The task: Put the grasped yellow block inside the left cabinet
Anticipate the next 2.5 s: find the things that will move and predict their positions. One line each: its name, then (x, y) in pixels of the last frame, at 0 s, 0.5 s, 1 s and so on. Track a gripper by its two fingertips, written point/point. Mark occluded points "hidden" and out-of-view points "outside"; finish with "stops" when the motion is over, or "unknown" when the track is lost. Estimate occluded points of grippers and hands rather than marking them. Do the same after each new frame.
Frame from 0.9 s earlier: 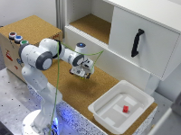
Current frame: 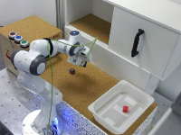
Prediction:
yellow block: (82, 62) (82, 49) (83, 37) (84, 30) (87, 30) (88, 30)
gripper: (84, 62)/(81, 61) (84, 49)/(81, 48) (85, 36)/(82, 34) (87, 29)/(84, 27) (90, 28)/(87, 26) (90, 27)/(87, 25)

